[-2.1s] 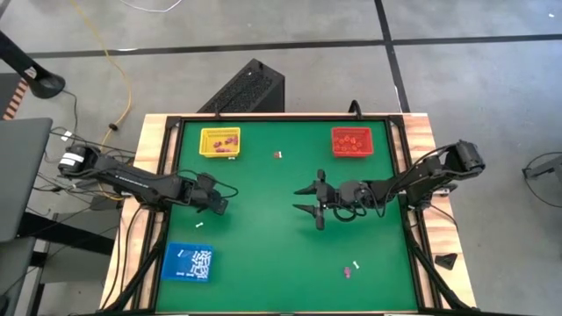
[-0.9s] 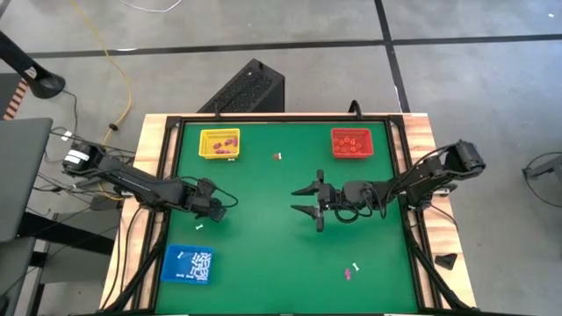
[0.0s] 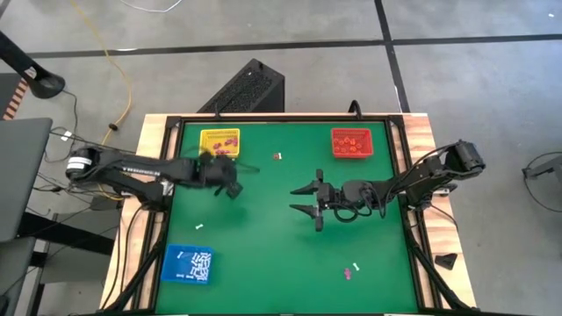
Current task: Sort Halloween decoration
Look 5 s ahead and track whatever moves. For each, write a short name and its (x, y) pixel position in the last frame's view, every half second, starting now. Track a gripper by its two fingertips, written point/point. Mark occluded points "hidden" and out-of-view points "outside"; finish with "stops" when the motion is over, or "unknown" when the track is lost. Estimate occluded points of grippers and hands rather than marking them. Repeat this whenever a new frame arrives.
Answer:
robot's left gripper: (231, 173)/(232, 174) (222, 144)/(225, 146) (226, 143)/(231, 149) (233, 161)/(238, 165) (228, 158)/(233, 161) (231, 158)/(236, 160) (232, 161)/(240, 165) (230, 163)/(241, 166) (227, 158)/(238, 160) stops

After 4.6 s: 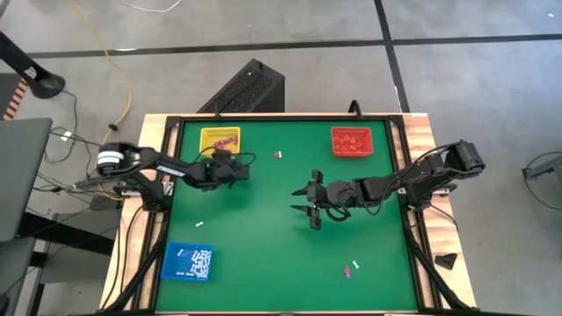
robot's left gripper: (229, 161)/(239, 163) (229, 159)/(239, 161) (228, 155)/(239, 157) (230, 156)/(239, 158) (231, 158)/(240, 160) (232, 161)/(240, 164) (244, 169)/(252, 173) (262, 203)/(265, 208) (228, 245)/(225, 253) (230, 186)/(236, 193) (239, 167)/(247, 169)

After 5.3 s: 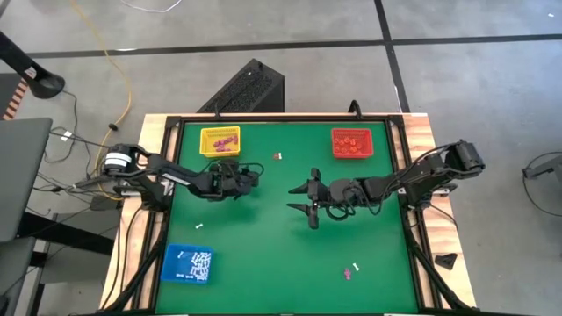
robot's left gripper: (240, 163)/(249, 165) (238, 157)/(247, 158) (238, 158)/(246, 159) (238, 162)/(246, 164) (240, 161)/(248, 163) (242, 163)/(247, 164) (245, 165)/(249, 166) (255, 181)/(258, 183) (222, 240)/(223, 243) (190, 256)/(192, 260) (188, 259)/(191, 269)

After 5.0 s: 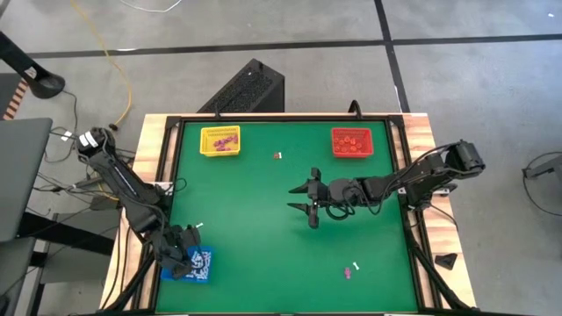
robot's left gripper: (188, 259)/(191, 269) (235, 238)/(233, 252) (266, 209)/(267, 223) (245, 197)/(246, 211) (240, 200)/(239, 215) stops
robot's right gripper: (288, 204)/(289, 192) (284, 200)/(285, 189) (262, 208)/(265, 197) (255, 183)/(259, 173) (276, 152)/(284, 146) (289, 166)/(296, 159) (353, 203)/(361, 195) (375, 195)/(384, 188) (369, 194)/(376, 188) (373, 196)/(377, 192) (359, 200)/(359, 200)

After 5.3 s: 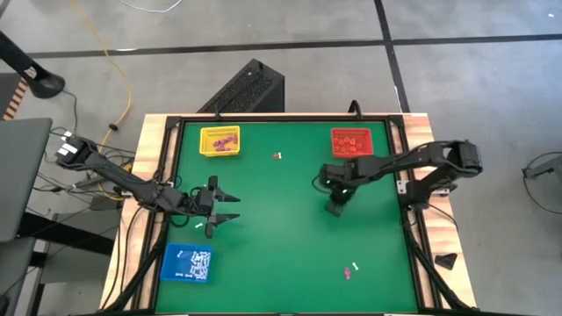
small white bone: hidden (269, 243) (207, 269) (201, 254) stops
robot's left gripper: (240, 201)/(240, 215) (240, 201)/(240, 215) (240, 212)/(236, 226) (235, 214)/(231, 228) (234, 215)/(230, 229) (232, 211)/(229, 225) (266, 205)/(265, 218) (332, 254)/(324, 267) (352, 272)/(344, 283) stops
robot's right gripper: (337, 204)/(337, 204) (275, 242)/(275, 242) (212, 270)/(212, 270) (203, 258)/(203, 255) (208, 260)/(207, 248) (300, 247)/(295, 236) (322, 225)/(322, 214) (340, 192)/(342, 181) stops

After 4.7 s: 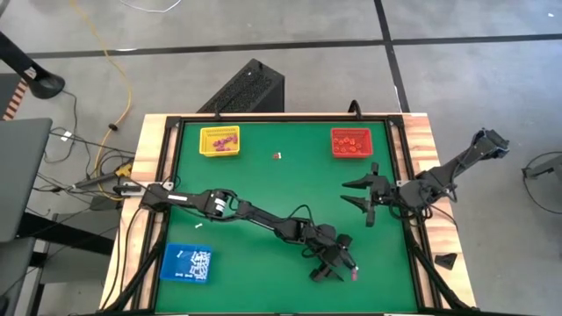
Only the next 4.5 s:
robot's left gripper: (351, 269)/(343, 280) (354, 270)/(346, 281) (361, 268)/(353, 280) (364, 271)/(357, 282) (356, 273)/(348, 283) (358, 270)/(350, 281) (361, 269)/(354, 280) stops

